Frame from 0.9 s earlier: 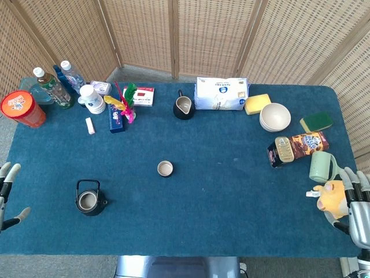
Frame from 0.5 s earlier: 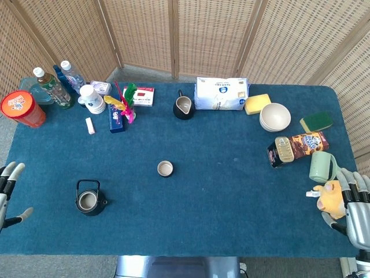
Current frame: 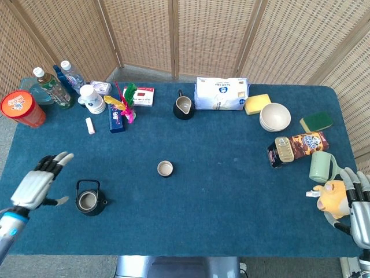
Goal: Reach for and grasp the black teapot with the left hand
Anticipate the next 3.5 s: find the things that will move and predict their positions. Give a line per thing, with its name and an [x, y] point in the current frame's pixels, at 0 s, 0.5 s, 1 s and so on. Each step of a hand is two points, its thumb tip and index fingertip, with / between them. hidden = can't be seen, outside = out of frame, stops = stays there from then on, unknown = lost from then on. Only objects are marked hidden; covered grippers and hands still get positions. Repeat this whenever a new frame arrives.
black teapot: [91, 199] [91, 199] [91, 199] [92, 198] [92, 190] [92, 181] [97, 157] [106, 158]
left robot hand: [68, 198]/[73, 155] [88, 193]/[99, 152] [92, 191]/[102, 152] [94, 188]/[101, 173] [95, 186]/[94, 181] [97, 181]/[94, 174] [100, 161]/[96, 157] [112, 160]/[106, 155]

